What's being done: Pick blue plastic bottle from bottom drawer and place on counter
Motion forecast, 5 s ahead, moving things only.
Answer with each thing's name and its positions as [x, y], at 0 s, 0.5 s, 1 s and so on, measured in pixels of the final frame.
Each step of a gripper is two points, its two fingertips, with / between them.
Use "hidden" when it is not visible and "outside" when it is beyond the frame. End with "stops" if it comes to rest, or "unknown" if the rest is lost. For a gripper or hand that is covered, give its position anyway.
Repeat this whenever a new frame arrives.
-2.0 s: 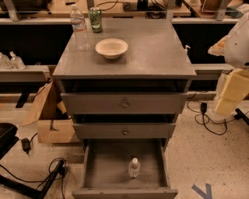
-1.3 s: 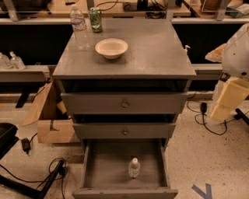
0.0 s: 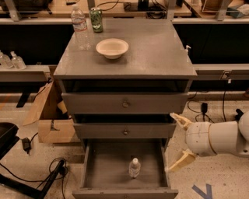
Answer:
robot gripper: [171, 114]/[168, 171] [168, 115]/[164, 170] [163, 120]/[159, 171] [158, 128]/[154, 173] [155, 134]/[153, 176] [154, 139]/[153, 178] [154, 143]/[153, 180] [148, 143]/[148, 179] [145, 142]/[144, 176] [142, 141]/[142, 174] [141, 144]/[142, 176]

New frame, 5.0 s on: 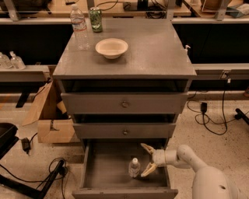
clear plastic bottle with blue-white label: [134, 168] [134, 168] [134, 168] [134, 169] [133, 169] [135, 169] [139, 168] [142, 161] [146, 148] [152, 131] [158, 114]
robot gripper: [141, 144]/[142, 176] [139, 148]/[140, 179] [137, 150]/[138, 181] [132, 157]/[133, 176] [129, 160]/[130, 174] [131, 160]/[134, 174] [134, 159]/[137, 174] [137, 151]/[141, 166] [143, 137]/[146, 152] [150, 119]/[151, 135] [158, 101]/[157, 117]

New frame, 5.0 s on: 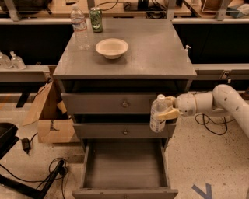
clear plastic bottle with blue-white label: [158, 114] [158, 116] [167, 110] [182, 94] [195, 66] [183, 43] [171, 30] [176, 16] [175, 16] [165, 17] [161, 13]
robot gripper: [158, 101]/[157, 117] [157, 103]/[157, 120] [165, 95]/[163, 113] [183, 78]/[180, 96] [197, 51]/[193, 68] [183, 28]/[179, 41] [168, 15]/[164, 24] [175, 2]/[171, 10] [173, 2]/[169, 10] [163, 4]/[158, 10] [159, 2]/[154, 6]

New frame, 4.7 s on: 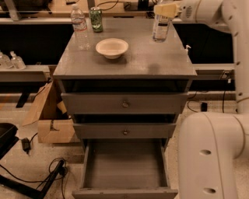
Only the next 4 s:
clear plastic bottle with blue-white label: [162, 17] [161, 12] [161, 12] [161, 17] [161, 22] [160, 25] stops
robot gripper: [160, 4]/[154, 10] [158, 1]/[153, 5] [159, 1]/[154, 6] [159, 6]/[153, 11] [158, 10]/[153, 15] [158, 13]/[152, 18] [158, 13]/[152, 18] [158, 13]/[151, 19] [158, 12]/[151, 20]

